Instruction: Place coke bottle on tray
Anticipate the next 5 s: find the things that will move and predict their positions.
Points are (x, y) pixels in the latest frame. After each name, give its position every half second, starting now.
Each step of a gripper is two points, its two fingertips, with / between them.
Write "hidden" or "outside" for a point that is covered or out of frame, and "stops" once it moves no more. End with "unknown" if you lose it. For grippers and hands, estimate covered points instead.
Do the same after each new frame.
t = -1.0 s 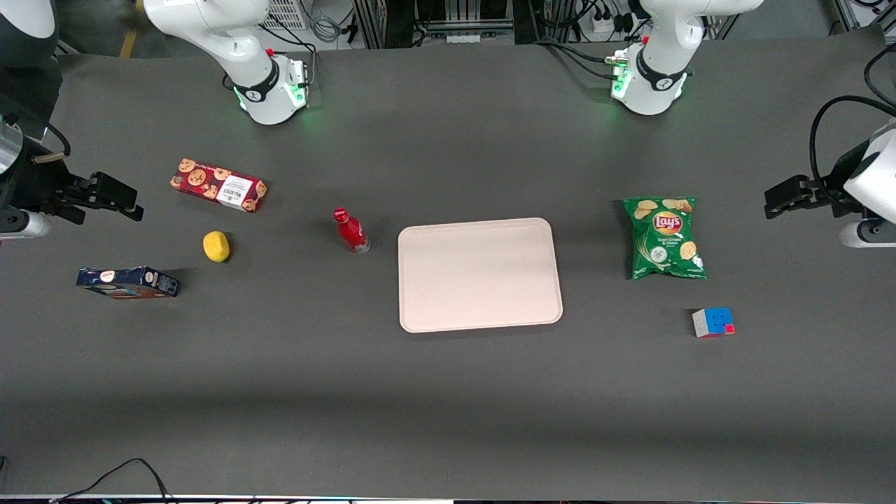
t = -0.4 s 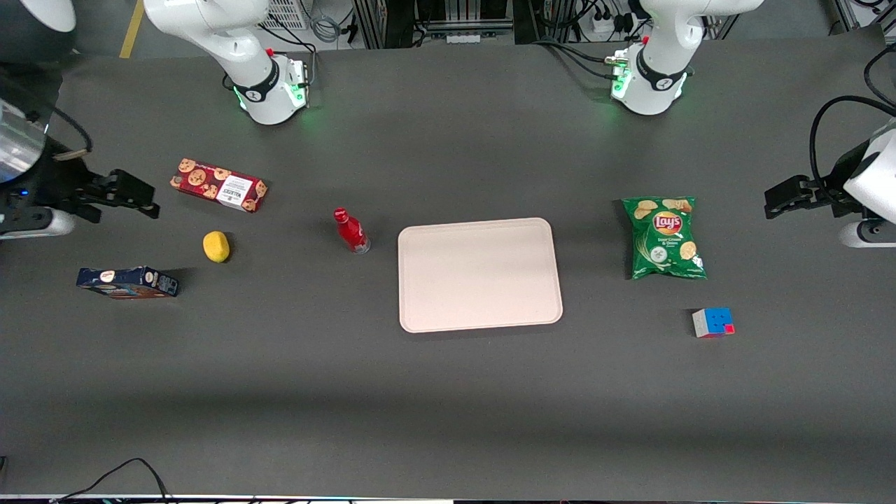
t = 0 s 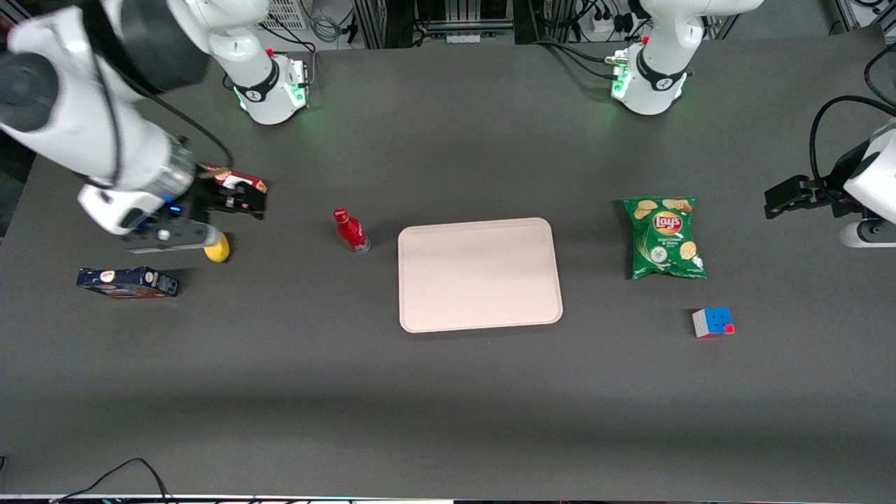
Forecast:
red coke bottle: (351, 231) (351, 231) (351, 231) (351, 231) (351, 231) (347, 228) (336, 216) (345, 217) (381, 247) (418, 277) (422, 280)
gripper: (206, 219)/(256, 215) (297, 226)/(341, 221) (320, 220)/(360, 216) (320, 220)/(359, 216) (334, 221)/(350, 219) (336, 220)/(349, 218) (310, 191)/(327, 190) (332, 198)/(349, 197) (395, 256)/(411, 256) (411, 271)/(425, 271) (412, 272)/(431, 273)

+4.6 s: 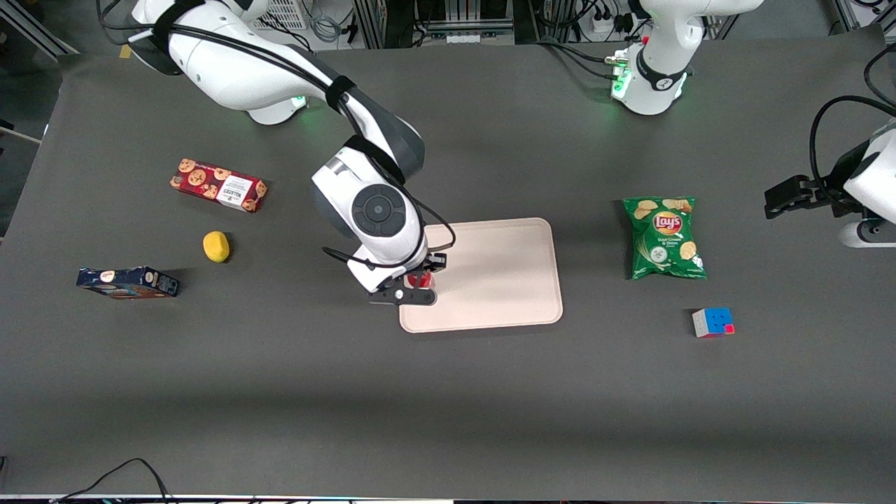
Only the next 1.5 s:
gripper: (411, 271)/(426, 271) (410, 272)/(432, 274) (373, 273)/(419, 278) (237, 246)/(286, 246)

